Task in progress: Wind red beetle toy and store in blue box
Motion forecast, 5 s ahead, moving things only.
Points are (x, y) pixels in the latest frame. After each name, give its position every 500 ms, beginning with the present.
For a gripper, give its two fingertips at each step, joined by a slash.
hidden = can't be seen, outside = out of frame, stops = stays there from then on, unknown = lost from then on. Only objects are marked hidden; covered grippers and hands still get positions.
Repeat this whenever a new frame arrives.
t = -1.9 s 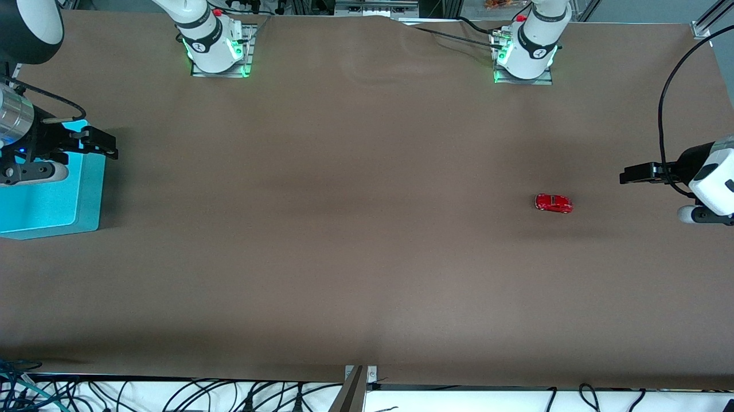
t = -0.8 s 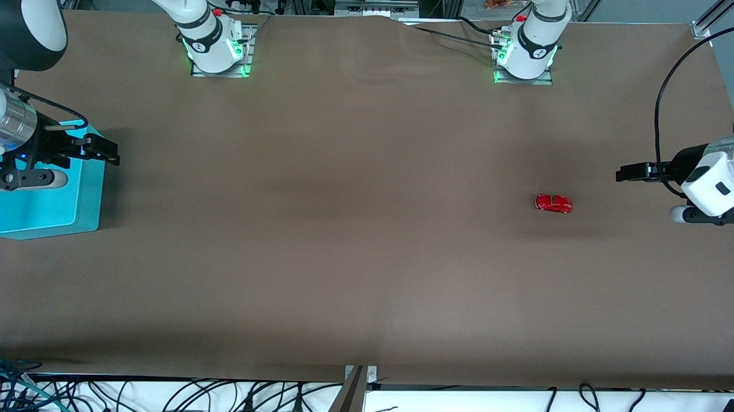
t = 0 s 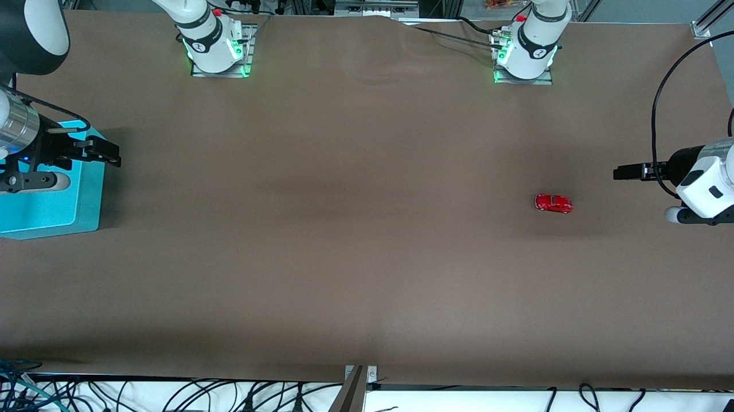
red beetle toy car: (553, 204) (553, 204) (553, 204) (553, 204) (553, 204) (553, 204) (553, 204) (553, 204) (553, 204) (549, 204) (519, 202)
robot's left gripper: (612, 174)/(649, 174) (600, 183)/(634, 179) (597, 183)/(631, 178) (584, 199)/(609, 176) (569, 215)/(578, 186) (563, 219)/(565, 190) (558, 217)/(559, 189) (558, 214)/(558, 186) (555, 210)/(555, 194) (536, 211)/(536, 197) (506, 206)/(506, 192)

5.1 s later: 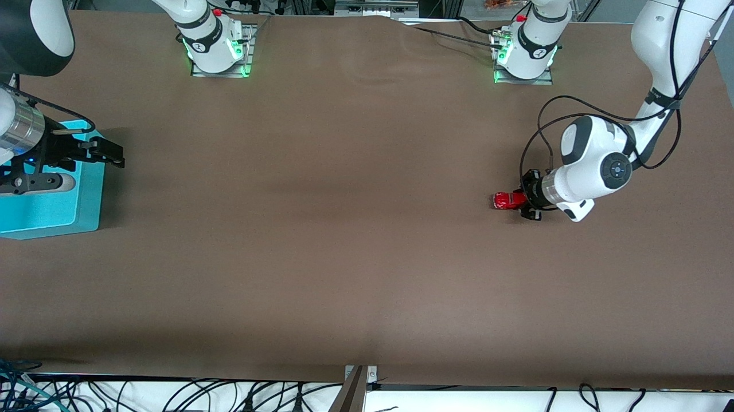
red beetle toy car: (512, 201) (495, 197) (497, 198) (512, 199) (529, 201) (544, 202) (555, 203) (561, 204) (558, 204) (498, 193) (367, 166)
robot's left gripper: (502, 205)/(502, 190) (497, 204)/(497, 190) (506, 205)/(505, 191) (525, 207)/(525, 193) (538, 208)/(538, 194) (554, 210)/(554, 196) (563, 211)/(563, 197) (565, 211)/(565, 197) (566, 216)/(566, 197) (566, 217)/(566, 199) (572, 221)/(572, 202)

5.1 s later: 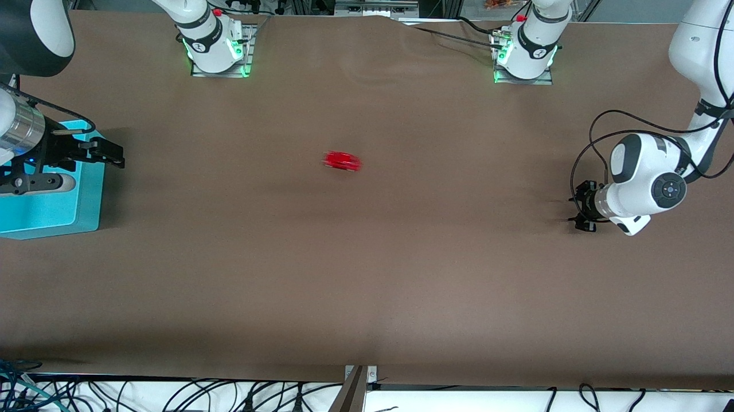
red beetle toy car: (342, 161) (193, 130) (93, 113) hidden hidden hidden hidden hidden (13, 101) stops
robot's left gripper: (572, 222)/(573, 203) (569, 220)/(576, 200) (565, 224)/(583, 200) (578, 222)/(604, 203) (603, 228)/(633, 212) (631, 233)/(666, 224) (642, 232)/(682, 228) (644, 230)/(684, 227) (636, 230)/(678, 229) stops
robot's right gripper: (73, 169)/(119, 165) (73, 169)/(120, 165) (73, 169)/(120, 165) (73, 169)/(120, 165) (73, 169)/(120, 165) (76, 170)/(122, 167) (71, 168)/(117, 166) (33, 149)/(80, 153) outside outside outside

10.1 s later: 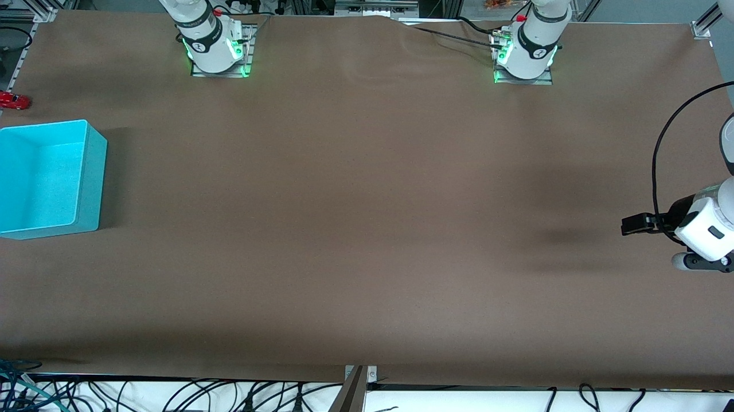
robot's right gripper: outside outside outside (3, 91)/(3, 105) outside outside outside outside outside outside outside

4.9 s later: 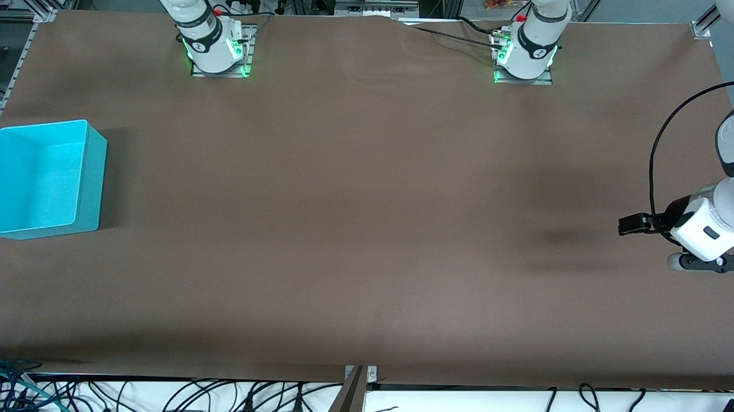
red beetle toy car: hidden hidden hidden hidden (8, 176) (13, 178) (21, 182) (30, 178) (45, 168) stops
robot's right gripper: outside outside outside outside (2, 176)/(15, 182) (5, 176)/(21, 180) (17, 182)/(32, 185) (26, 171)/(40, 174) (33, 163)/(46, 167) stops

